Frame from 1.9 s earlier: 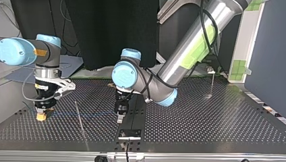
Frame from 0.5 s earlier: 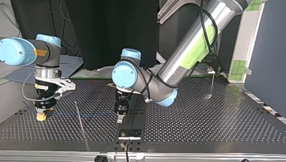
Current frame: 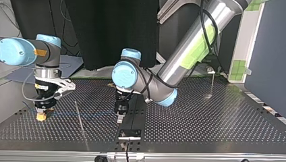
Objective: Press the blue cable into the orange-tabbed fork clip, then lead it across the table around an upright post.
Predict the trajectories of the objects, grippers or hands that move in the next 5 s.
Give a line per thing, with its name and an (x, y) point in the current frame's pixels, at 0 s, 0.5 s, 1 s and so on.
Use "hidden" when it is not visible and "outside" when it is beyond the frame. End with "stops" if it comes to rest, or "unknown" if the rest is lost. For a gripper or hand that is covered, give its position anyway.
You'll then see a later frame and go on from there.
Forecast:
robot's right gripper: (45, 114) (45, 114) (45, 114) (45, 114) (45, 114) (45, 114) (44, 114) (40, 114) (39, 113) (37, 112) (36, 111)

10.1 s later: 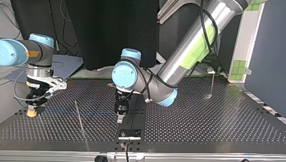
blue cable: (76, 112) (76, 112) (76, 112) (76, 112) (76, 112) (76, 112) (83, 109) (83, 111) (80, 115) (79, 118) (79, 118)
robot's left gripper: (120, 118) (120, 118) (120, 118) (120, 118) (120, 118) (120, 118) (117, 109) (117, 111) (118, 121) (120, 125) (123, 122)
robot's right gripper: (36, 111) (36, 111) (35, 111) (36, 111) (35, 111) (35, 111) (56, 110) (55, 111) (40, 117) stops

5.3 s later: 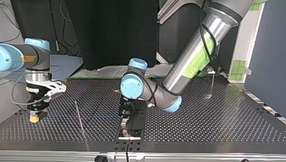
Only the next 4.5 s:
blue cable: (80, 117) (85, 118) (89, 118) (91, 117) (90, 118) (87, 119) (85, 118) (86, 115) (85, 106) (85, 99)
robot's left gripper: (123, 121) (125, 118) (125, 118) (126, 118) (127, 118) (127, 118) (127, 118) (127, 115) (131, 110) (128, 103)
robot's right gripper: (38, 116) (46, 111) (66, 96) (75, 85) (76, 82) (73, 75) (70, 69) (71, 63) stops

